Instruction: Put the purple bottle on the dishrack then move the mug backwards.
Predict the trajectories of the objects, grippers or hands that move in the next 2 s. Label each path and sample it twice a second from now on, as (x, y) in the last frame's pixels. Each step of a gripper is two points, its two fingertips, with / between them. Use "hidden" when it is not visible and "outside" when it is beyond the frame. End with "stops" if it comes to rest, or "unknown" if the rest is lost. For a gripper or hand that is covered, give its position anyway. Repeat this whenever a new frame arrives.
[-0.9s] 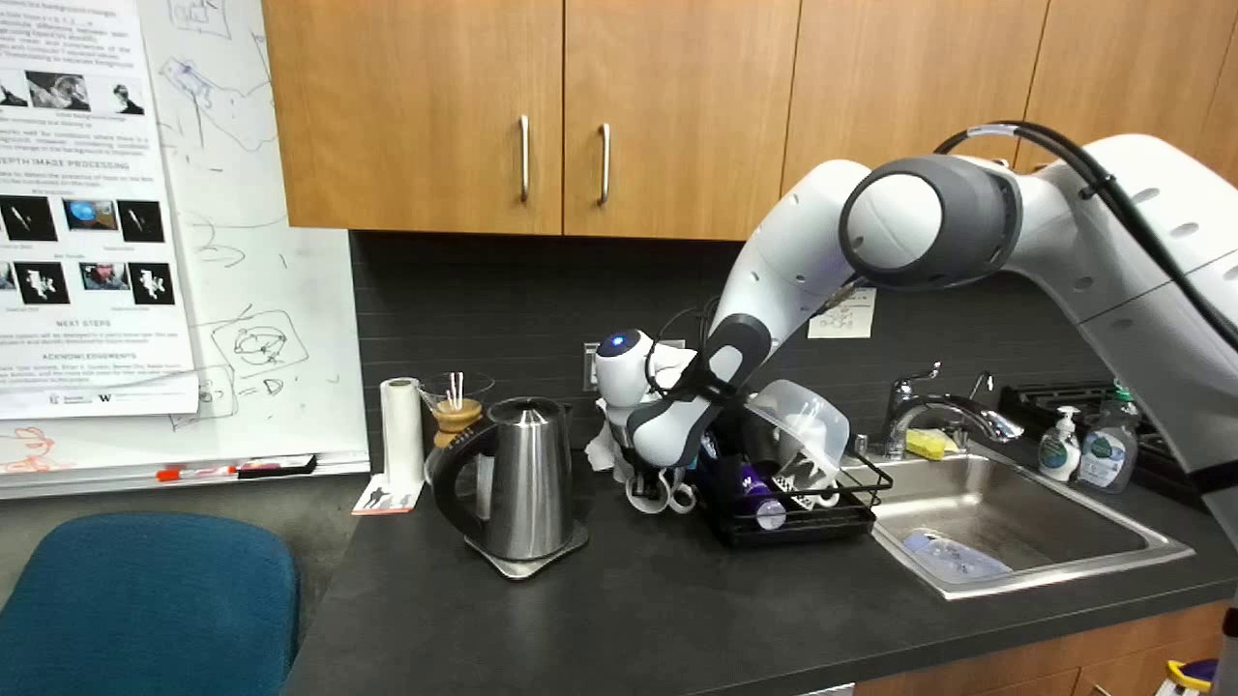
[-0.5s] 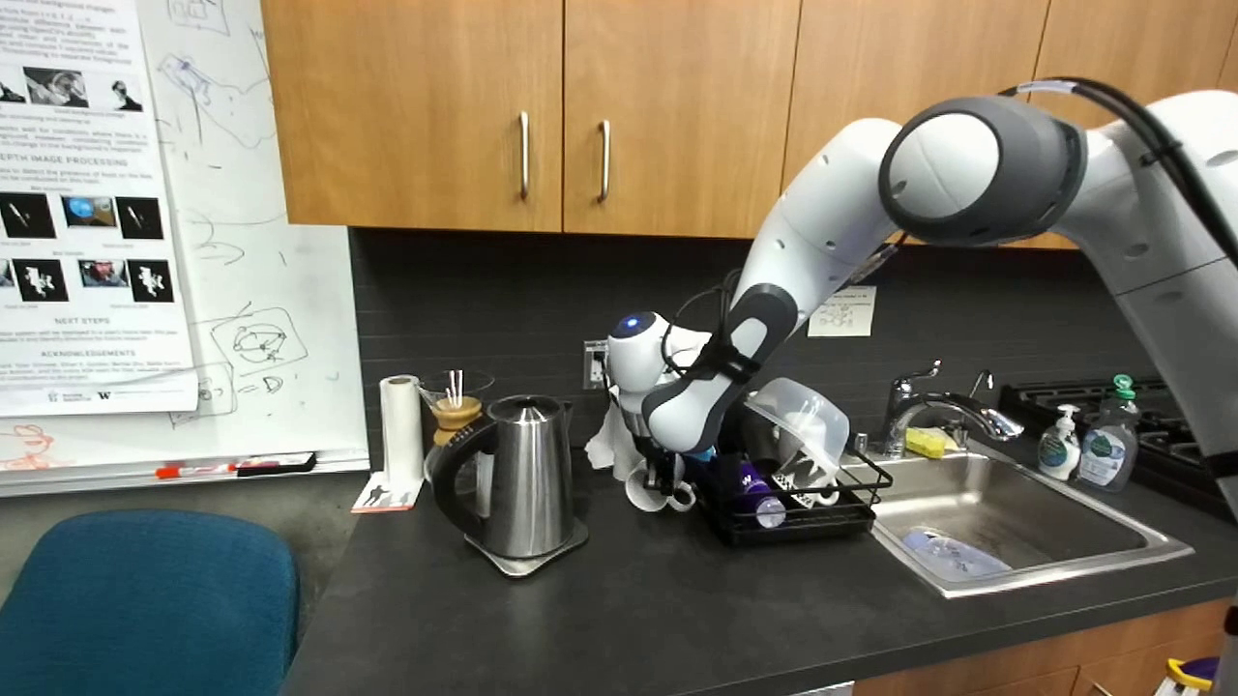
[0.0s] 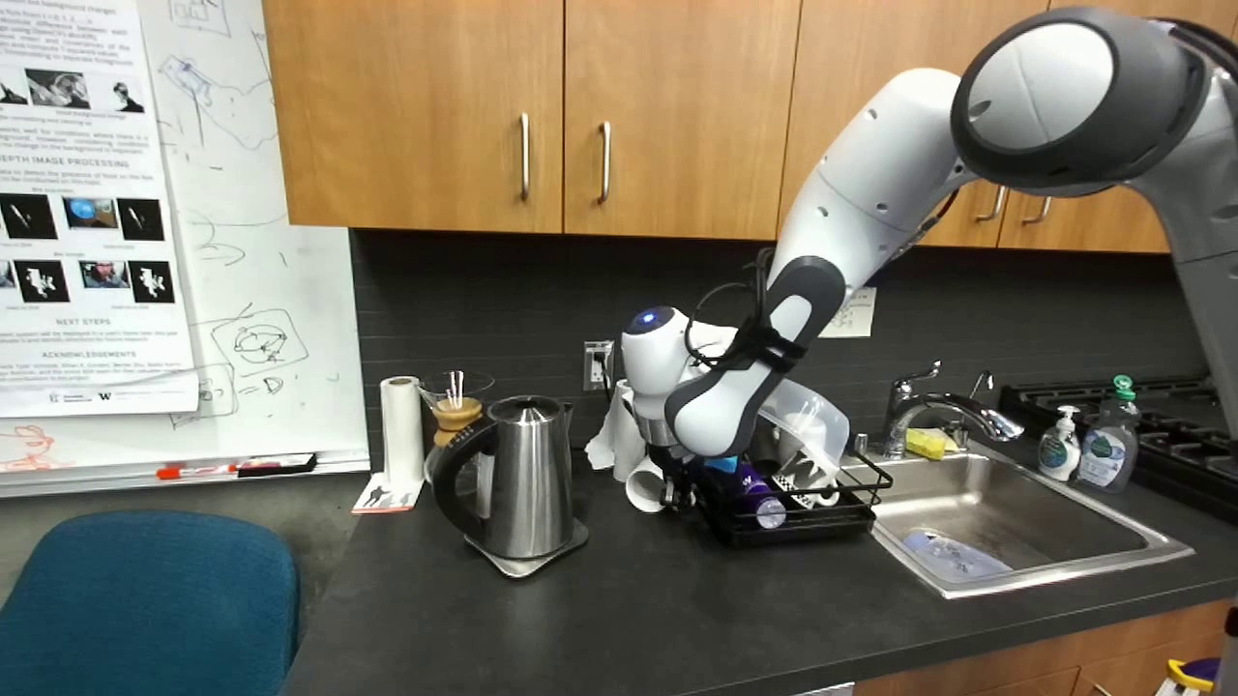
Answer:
gripper: (686, 509)/(686, 509) (732, 535)/(732, 536) (809, 571)/(808, 572) (870, 605)/(868, 606) (905, 595)/(878, 605)

